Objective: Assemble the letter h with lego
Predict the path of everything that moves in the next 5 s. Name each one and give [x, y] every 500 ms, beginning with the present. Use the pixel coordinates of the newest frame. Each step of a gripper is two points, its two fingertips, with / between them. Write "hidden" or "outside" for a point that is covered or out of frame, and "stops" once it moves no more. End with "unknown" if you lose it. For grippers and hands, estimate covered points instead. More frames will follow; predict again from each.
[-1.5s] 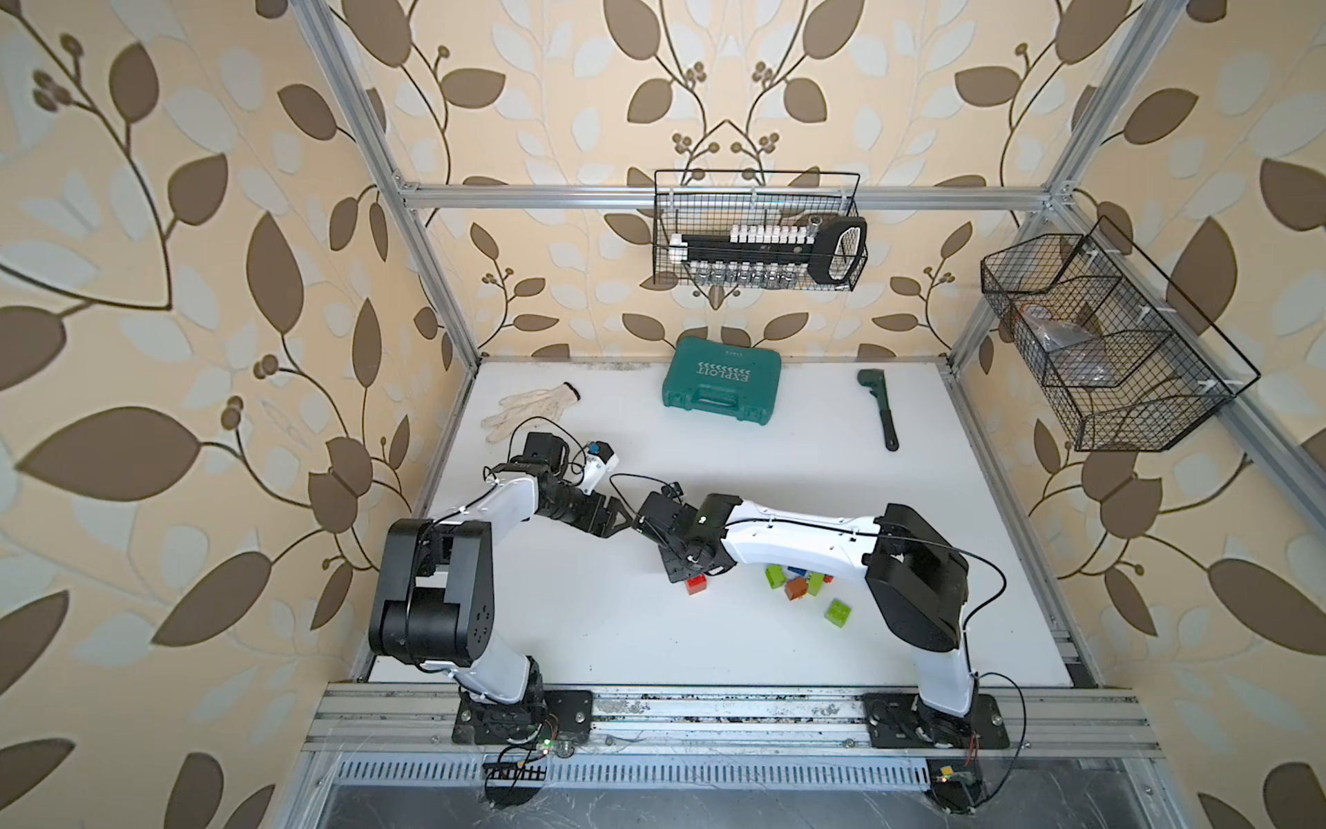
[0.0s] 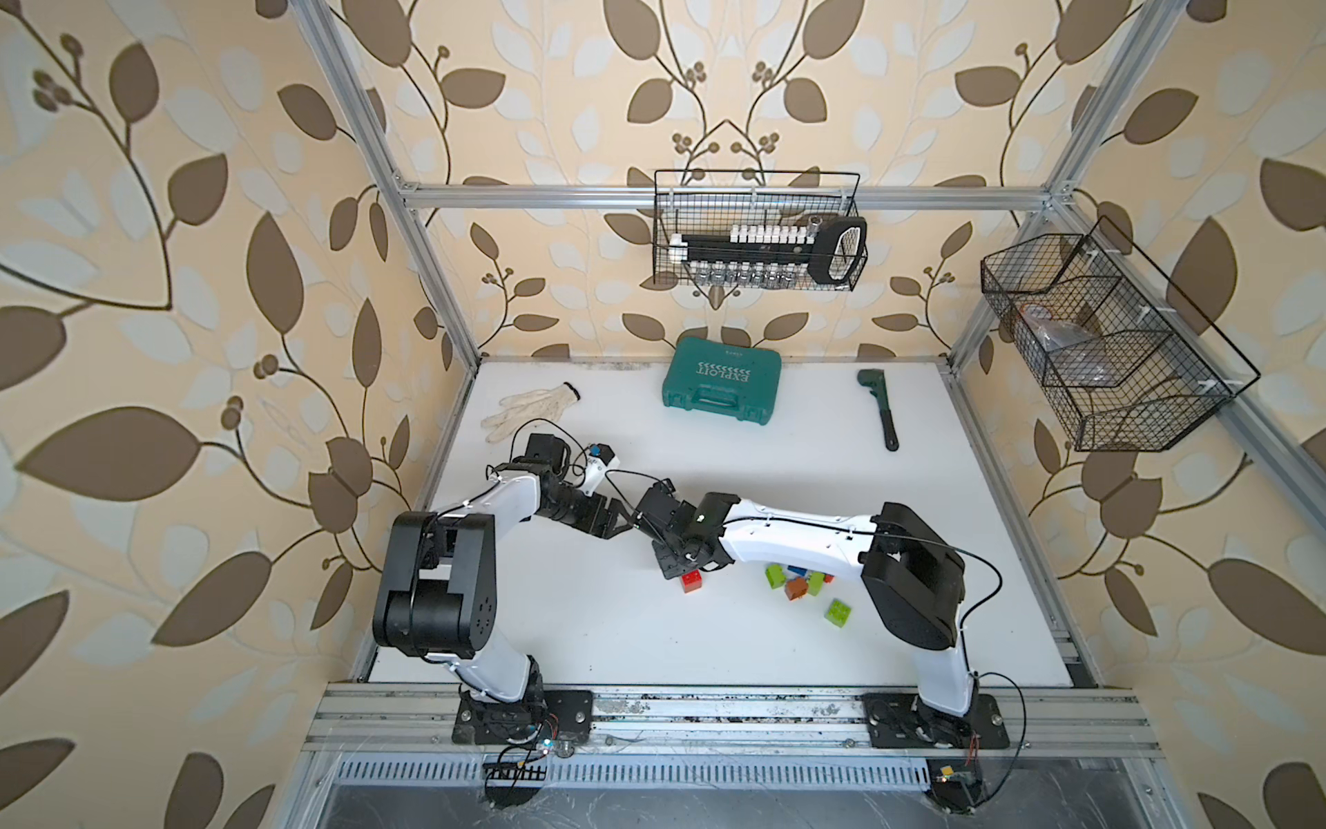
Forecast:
robot's left gripper: [602, 514]/[631, 524] [602, 515]/[631, 525] [603, 515]/[631, 525] [603, 515]/[632, 525] [603, 515]/[631, 525] [603, 515]/[631, 525] [603, 515]/[631, 525] [603, 515]/[631, 525] [604, 510]/[633, 521] [615, 490]/[640, 504] [646, 505]/[673, 525]
robot's right gripper: [673, 557]/[688, 551] [679, 558]/[693, 552] [677, 558]/[692, 553] [675, 560]/[690, 555] [675, 561]/[690, 556] [673, 566]/[687, 560] [671, 568]/[686, 562] [670, 569]/[685, 563] [670, 573]/[687, 564] [670, 583]/[698, 569] [688, 584]/[712, 578]

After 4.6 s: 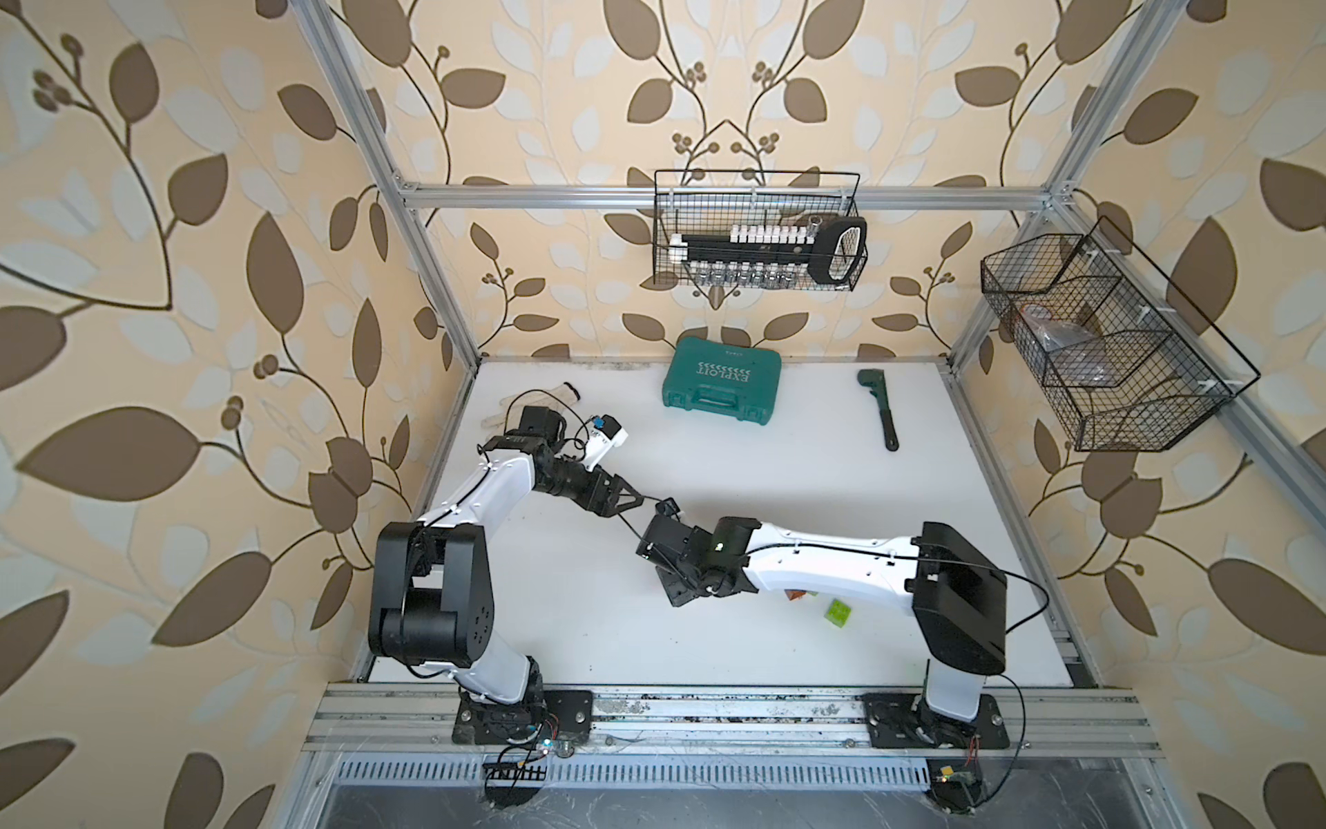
robot's left gripper: [618, 486]/[642, 501] [648, 509]/[676, 530] [652, 513]/[680, 538] [653, 517]/[679, 542] [654, 521]/[679, 544] [657, 525]/[682, 547] [651, 535]/[674, 559] [643, 539]/[667, 563] stops

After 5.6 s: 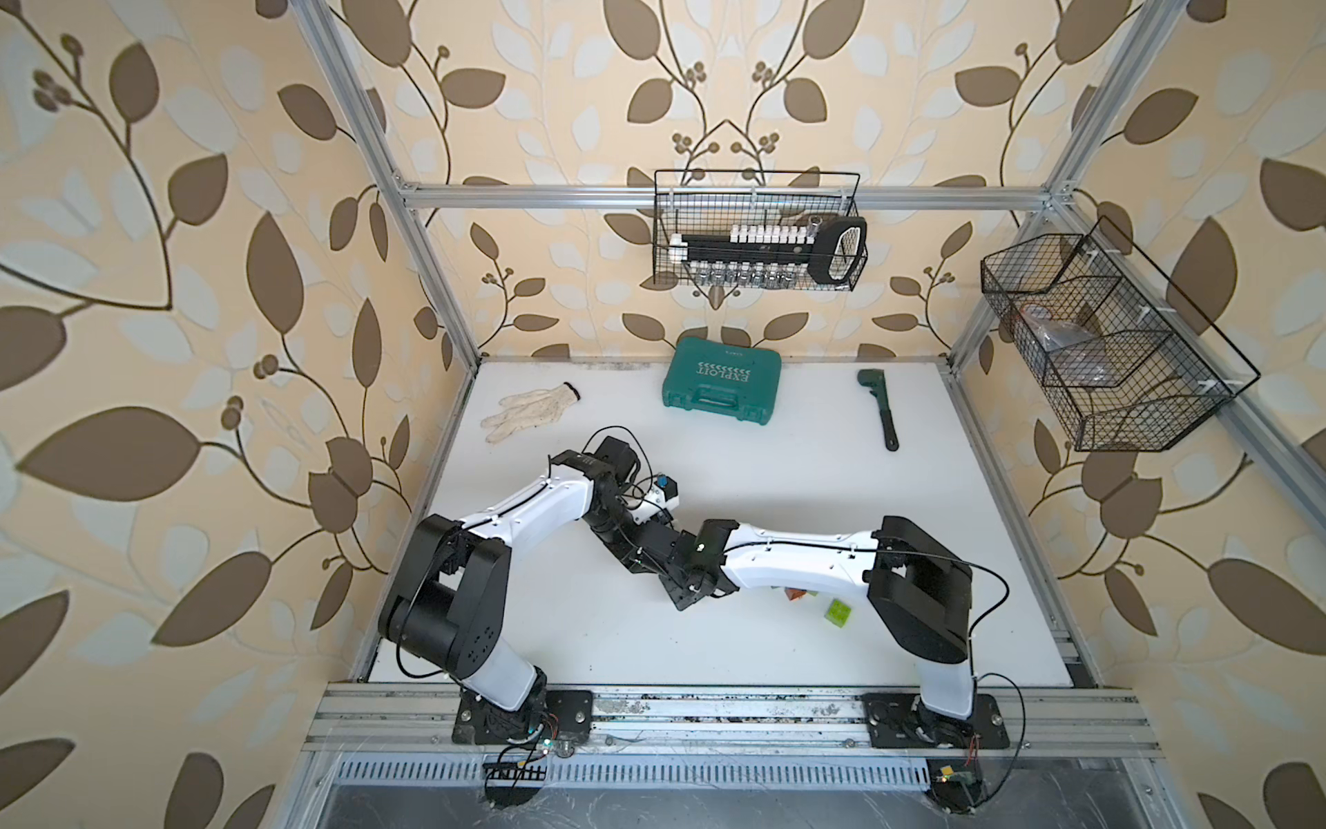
robot's left gripper: [638, 548]/[660, 570] [638, 548]/[660, 570] [639, 547]/[659, 567] [639, 536]/[667, 560] [652, 508]/[681, 530] [655, 491]/[685, 512] [653, 497]/[683, 513] [644, 488]/[674, 499] [628, 485]/[659, 491] [617, 490]/[648, 494] [617, 490]/[647, 493]
robot's right gripper: [679, 586]/[698, 573] [682, 584]/[695, 575] [676, 586]/[698, 571] [663, 574]/[689, 559] [643, 571]/[665, 558] [661, 574]/[691, 557] [666, 567]/[694, 553] [663, 558]/[690, 545] [688, 553]/[711, 531] [679, 548]/[698, 526] [679, 546]/[689, 534]

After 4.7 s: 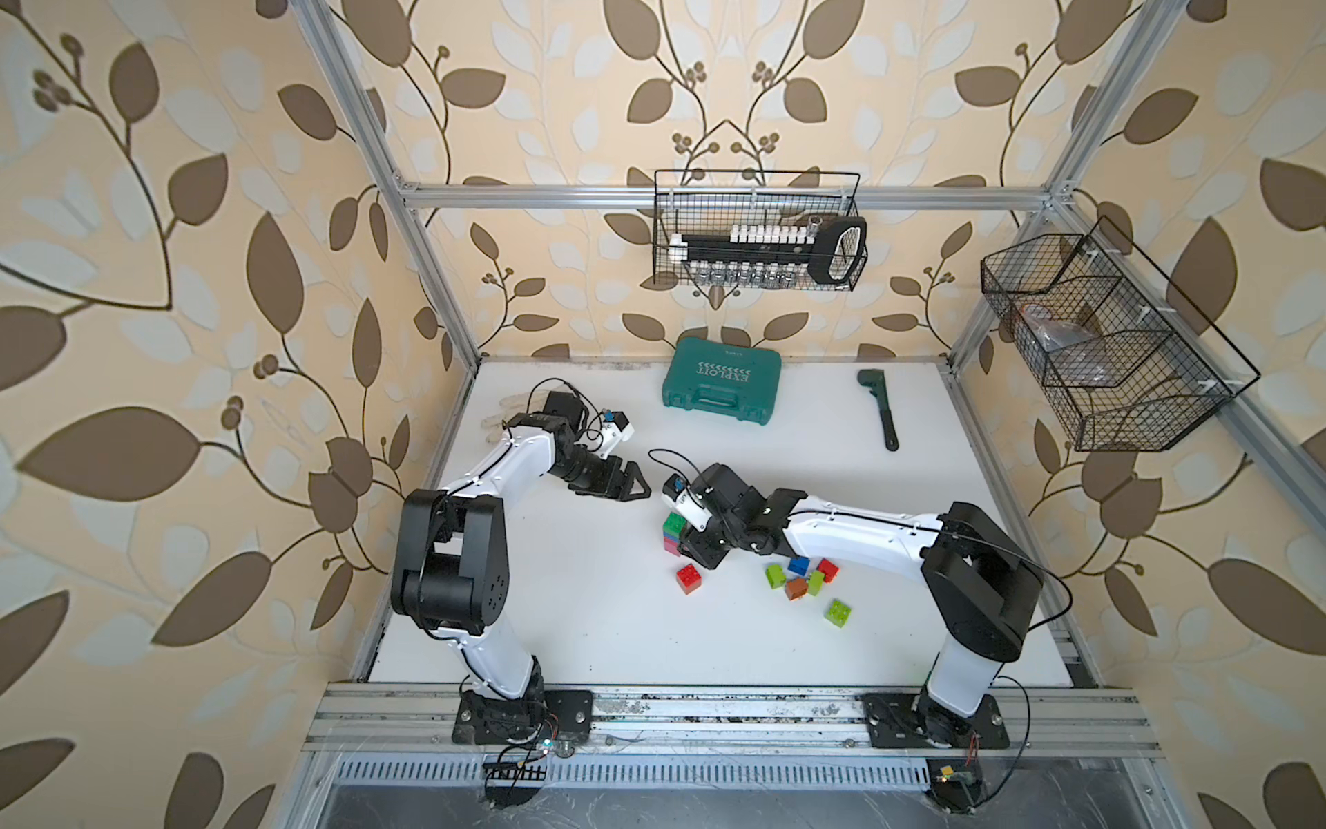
robot's left gripper: [617, 490]/[648, 494] [616, 490]/[646, 493] [619, 487]/[648, 490] [621, 490]/[649, 493] [622, 488]/[650, 491] [622, 491]/[650, 494] [622, 491]/[650, 493] [622, 492]/[650, 494] [622, 493]/[650, 495] [638, 499]/[667, 504] [655, 511]/[684, 520]
robot's right gripper: [681, 548]/[696, 531] [676, 546]/[685, 535] [667, 550]/[678, 541] [666, 553]/[678, 546] [676, 560]/[688, 553] [673, 559]/[685, 553] [673, 561]/[685, 555] [675, 563]/[688, 557] [678, 574]/[698, 565] stops

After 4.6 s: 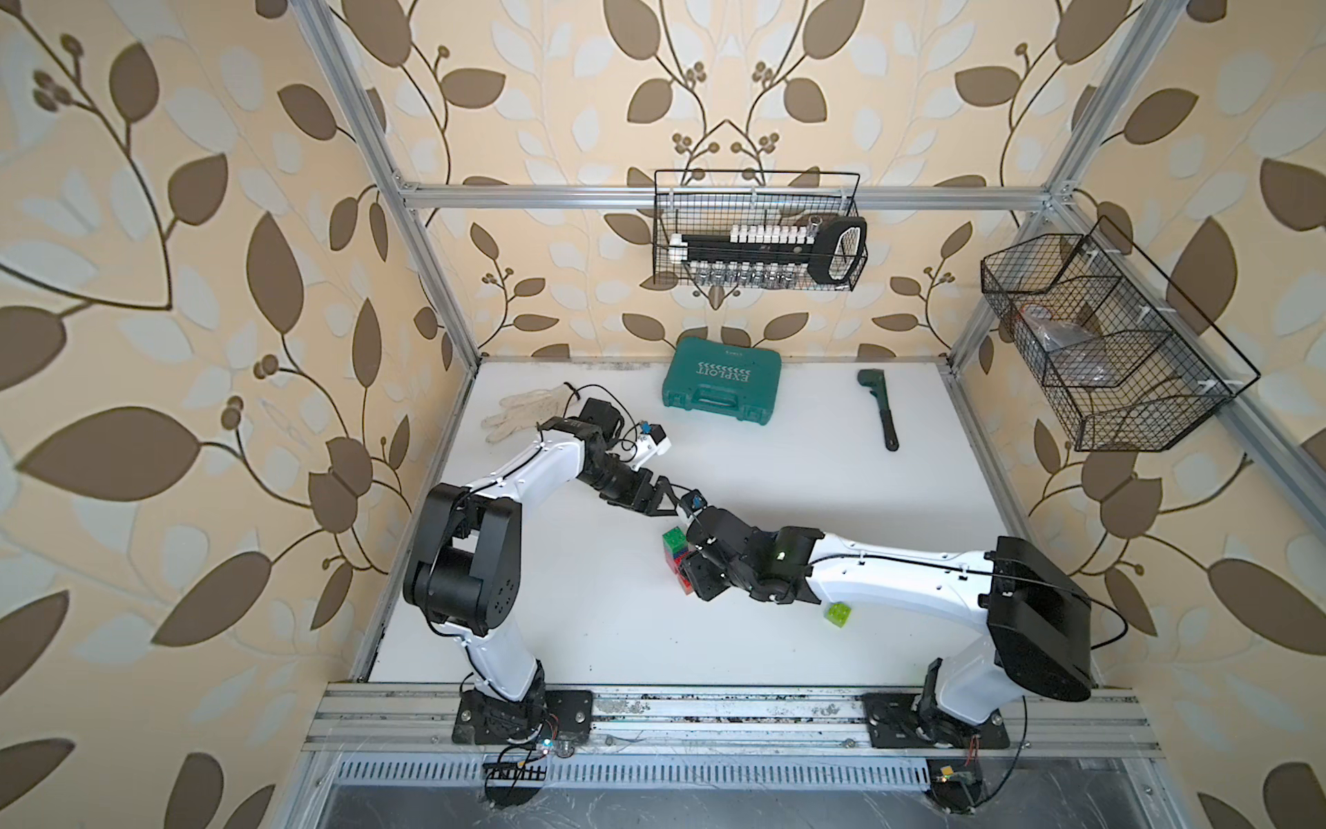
robot's left gripper: [649, 503]/[678, 510] [654, 511]/[683, 520] [651, 514]/[679, 524] [649, 523]/[677, 534] [636, 512]/[664, 518] [612, 495]/[640, 496] stops
robot's right gripper: [682, 569]/[705, 555] [678, 572]/[699, 558] [682, 571]/[695, 562] [676, 576]/[688, 568] [673, 571]/[683, 563] [674, 579]/[683, 569] [687, 586]/[696, 576] [695, 587]/[704, 577] stops

